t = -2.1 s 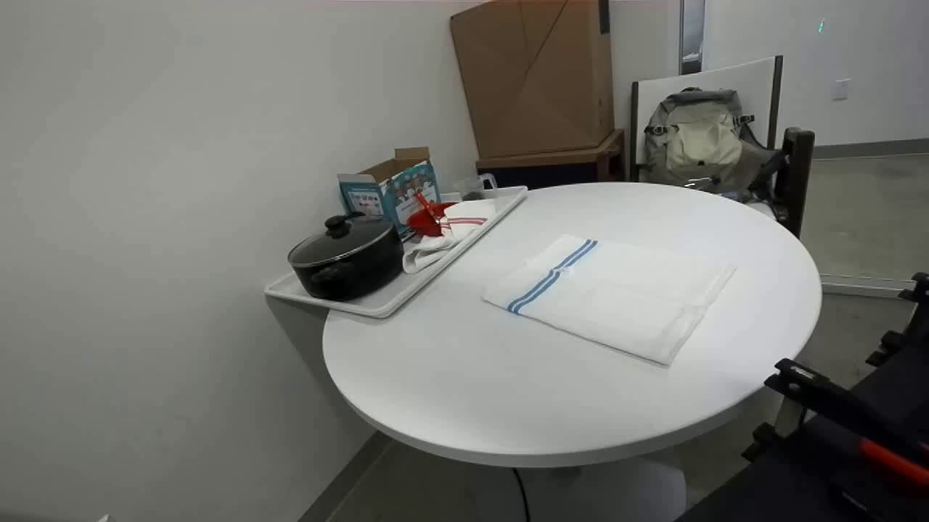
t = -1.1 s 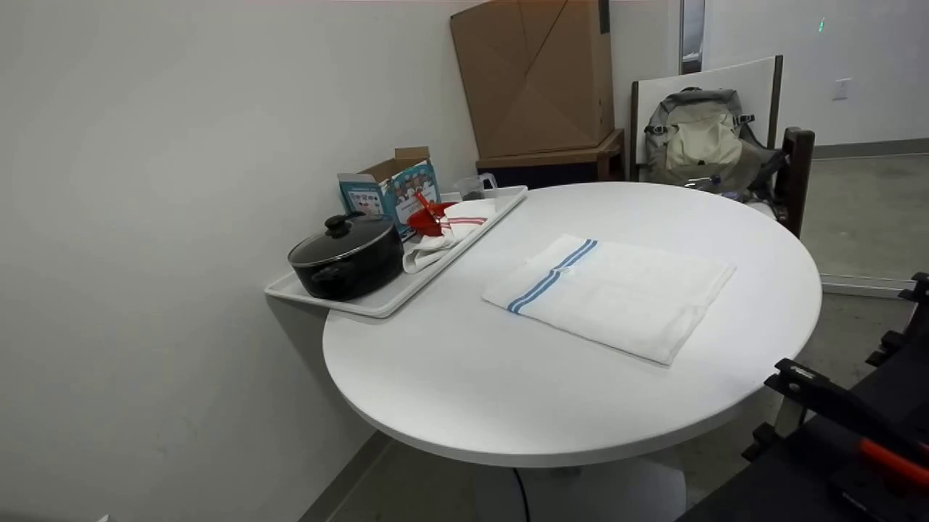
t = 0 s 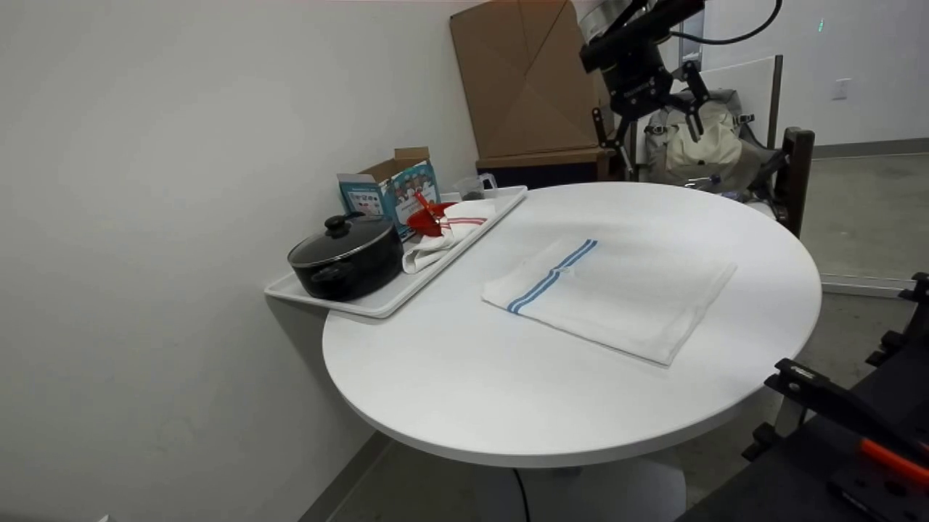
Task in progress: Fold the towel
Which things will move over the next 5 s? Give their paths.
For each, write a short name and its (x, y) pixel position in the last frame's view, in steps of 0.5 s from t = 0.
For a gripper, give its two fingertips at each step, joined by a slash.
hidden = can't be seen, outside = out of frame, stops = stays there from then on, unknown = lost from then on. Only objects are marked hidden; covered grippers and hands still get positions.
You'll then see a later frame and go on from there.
gripper: (696, 143)/(636, 169) (685, 162)/(628, 170) (690, 159)/(633, 166) (675, 192)/(619, 199) (685, 209)/(629, 218) (727, 206)/(669, 216) (753, 221)/(694, 239) (750, 236)/(691, 247) (756, 266)/(694, 275) (757, 270)/(695, 277) (764, 262)/(701, 267)

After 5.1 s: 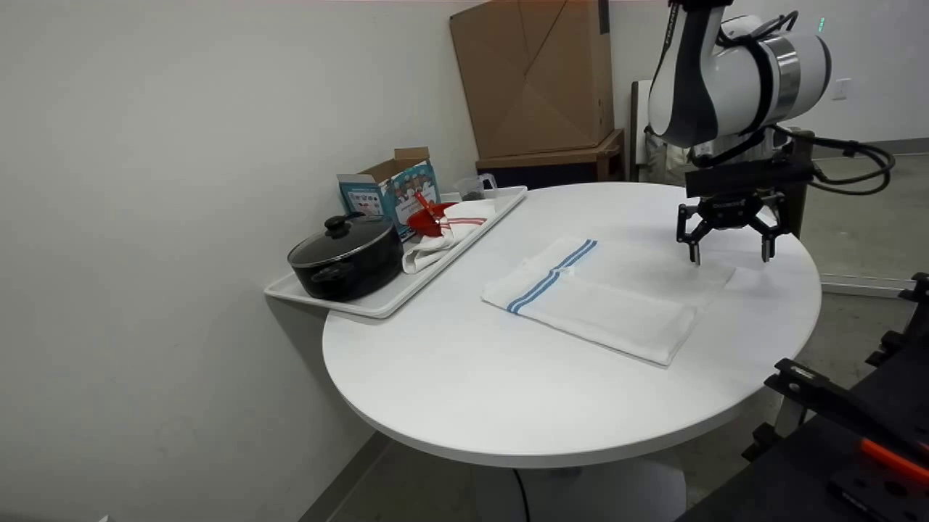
white towel with blue stripes: (613, 294) (613, 294) (614, 295) (617, 295) (622, 290) (625, 278) (626, 270) (622, 272) (623, 287) (626, 308) (631, 318)
gripper: (763, 260)/(701, 264) (753, 251)/(694, 255) (755, 262)/(695, 268) (737, 266)/(700, 270) (713, 270)/(705, 271) (679, 253)/(678, 252) (671, 217)/(670, 217) (642, 235)/(642, 234) (607, 269)/(607, 269) (645, 339)/(644, 339) (672, 335)/(672, 335)

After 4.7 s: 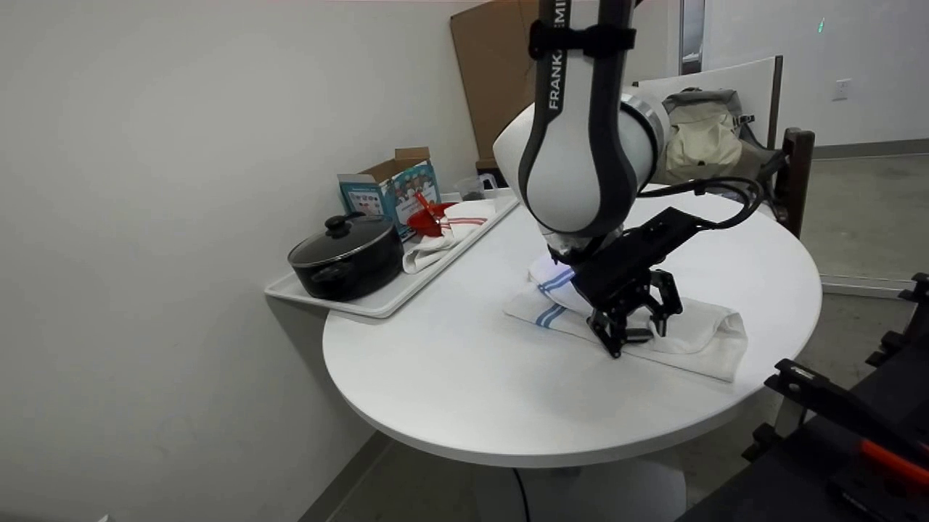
white towel with blue stripes: (627, 315) (634, 319) (637, 319) (649, 321) (654, 323) (654, 324) (653, 325) (654, 328) (655, 330) (649, 337) (642, 345)
gripper: (660, 347)/(660, 347) (668, 327)/(668, 327) (661, 314)/(661, 314) (703, 294)/(703, 298) (697, 238)/(702, 277) (685, 224)/(677, 281) (699, 229)/(688, 280) (711, 248)/(692, 296) (719, 274)/(696, 324) (705, 289)/(681, 344) (669, 290)/(632, 337)

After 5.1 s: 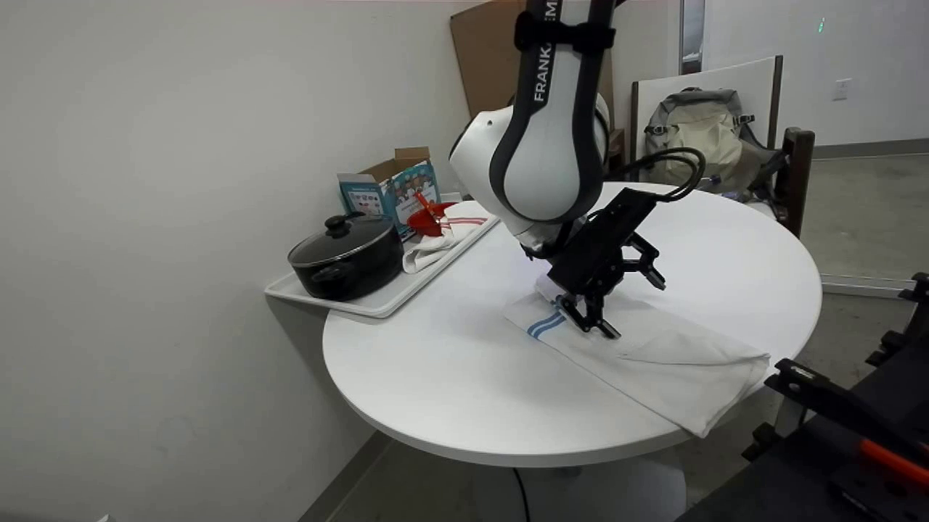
white towel with blue stripes: (640, 347) (640, 347) (640, 347) (640, 347) (640, 347) (638, 345) (626, 340) (610, 328) (575, 295) (551, 269) (554, 273)
gripper: (658, 289)/(617, 333) (626, 283)/(577, 313) (586, 257)/(536, 270) (551, 257)/(510, 256) (555, 273)/(520, 269) (558, 292)/(531, 289) (553, 302)/(545, 302) (544, 293)/(542, 293) (532, 239)/(530, 239) (524, 208)/(522, 208) (538, 243)/(535, 243)

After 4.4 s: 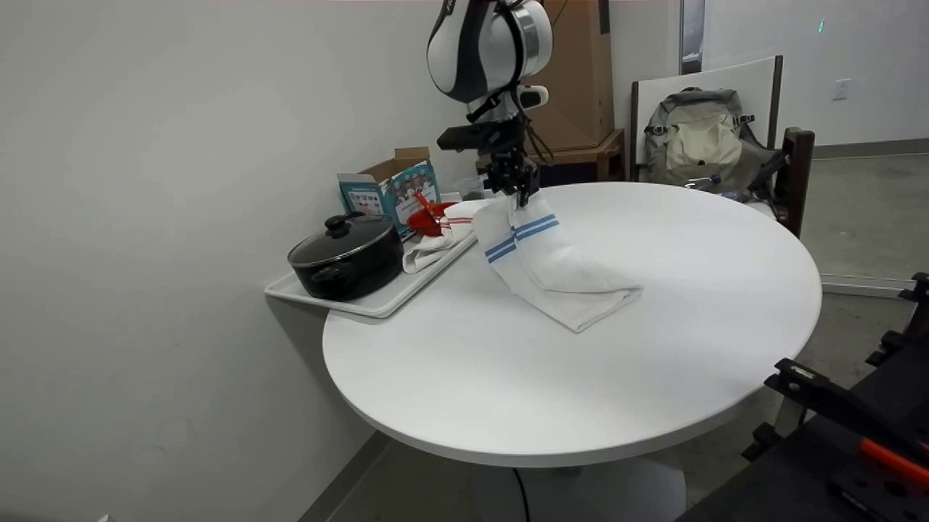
white towel with blue stripes: (550, 268) (553, 272) (556, 276) (560, 279) (577, 265) (598, 269) (620, 281) (632, 290) (630, 297) (609, 303) (595, 307)
gripper: (525, 210)/(522, 210) (534, 233)/(532, 233) (548, 267)/(546, 267) (546, 237)/(543, 238) (567, 196)/(564, 197) (598, 205)/(595, 206) (642, 239)/(639, 241) (680, 266)/(672, 271) (702, 278)/(665, 301) (694, 283)/(639, 311) (657, 258)/(599, 282)

